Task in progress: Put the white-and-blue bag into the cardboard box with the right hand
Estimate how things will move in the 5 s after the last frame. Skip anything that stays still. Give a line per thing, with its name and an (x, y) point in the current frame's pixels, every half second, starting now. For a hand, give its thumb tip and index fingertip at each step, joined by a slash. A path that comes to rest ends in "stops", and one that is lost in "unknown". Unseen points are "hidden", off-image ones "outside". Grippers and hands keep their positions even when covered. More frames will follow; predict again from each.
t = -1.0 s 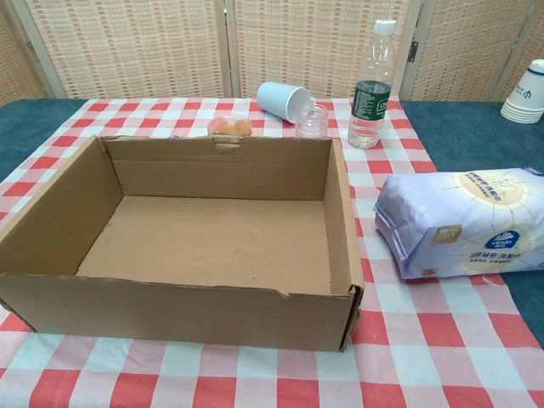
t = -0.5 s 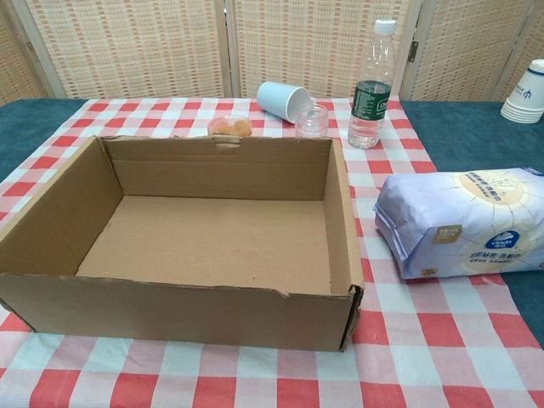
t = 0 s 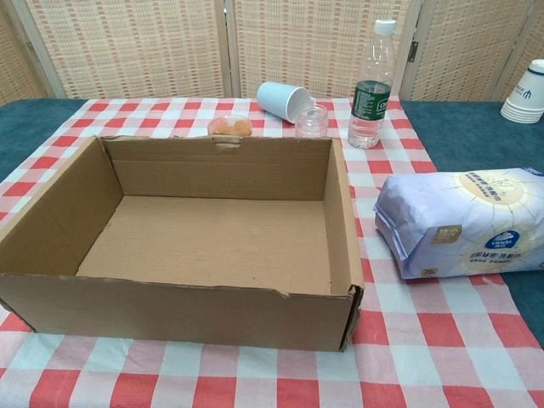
white-and-blue tissue bag: (476, 223) (476, 223) (476, 223) (476, 223) (476, 223) (477, 223) (486, 217) (499, 196) (451, 75) (299, 72) (190, 142)
robot hand with orange fingertips: outside (542, 202)/(484, 111) (540, 218)/(455, 128) (535, 231)/(453, 147) (517, 245)/(438, 165) (507, 249)/(436, 177) (506, 240)/(447, 174) (515, 219)/(459, 149) (473, 96)/(424, 18) (316, 98)/(274, 8) (205, 167)/(169, 83)

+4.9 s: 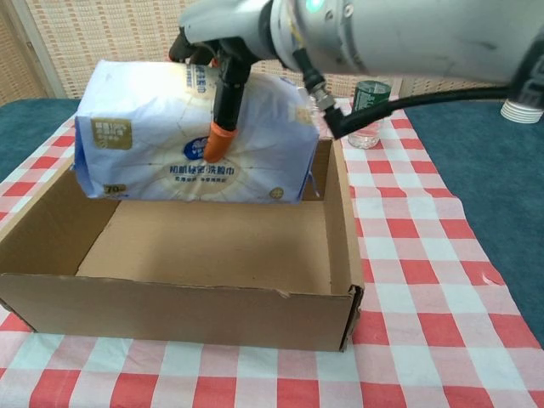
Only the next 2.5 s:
white-and-blue tissue bag: (196, 133) (168, 178) (156, 226) stops
robot hand with orange fingertips: (210, 158)/(173, 73) (184, 201)/(153, 122) (190, 175)/(144, 81) (288, 108)/(244, 4) outside outside

